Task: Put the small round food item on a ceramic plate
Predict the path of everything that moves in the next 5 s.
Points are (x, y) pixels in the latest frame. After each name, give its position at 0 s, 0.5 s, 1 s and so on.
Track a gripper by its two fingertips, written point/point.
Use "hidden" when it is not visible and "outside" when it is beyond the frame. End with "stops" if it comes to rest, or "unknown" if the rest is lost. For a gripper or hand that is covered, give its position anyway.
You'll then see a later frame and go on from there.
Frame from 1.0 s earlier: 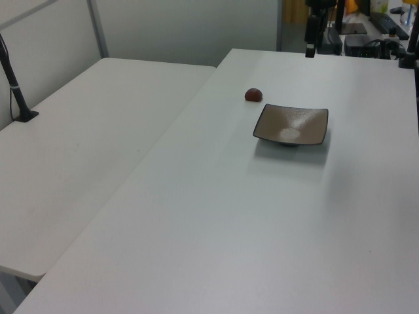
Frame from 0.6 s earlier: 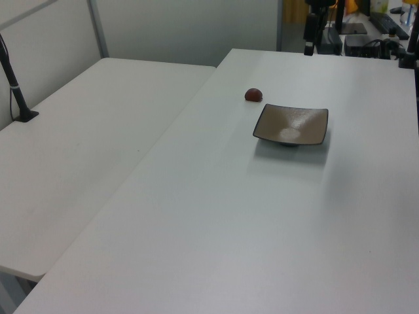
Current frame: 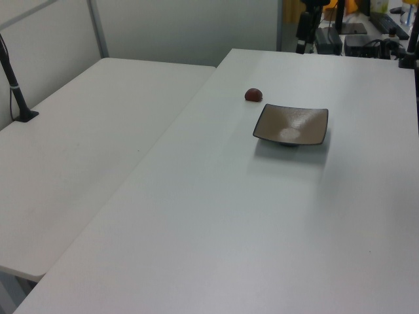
gripper: (307, 43)/(299, 52) (302, 50)/(293, 60) (289, 43)/(276, 52) (274, 45)/(260, 54) (265, 54)/(253, 64) (264, 67)/(252, 77) (261, 80)/(250, 91) (258, 86)/(248, 97) (258, 89)/(248, 101) (254, 95)/(250, 100) (253, 91)/(250, 95)

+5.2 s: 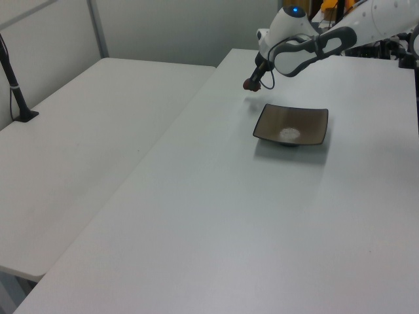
small round reddish-brown food item: (252, 84) (261, 72) (277, 58) (300, 72) (307, 99) (298, 115) (292, 124) (290, 129) stops
gripper: (253, 85)/(250, 90) (261, 71)/(258, 76) (277, 59)/(274, 62) (300, 73)/(297, 76) (309, 100)/(308, 104) (297, 118)/(295, 123) (289, 124)/(288, 129) (288, 127)/(286, 135) (286, 109)/(279, 122) (295, 57)/(288, 67) (310, 28)/(304, 36)

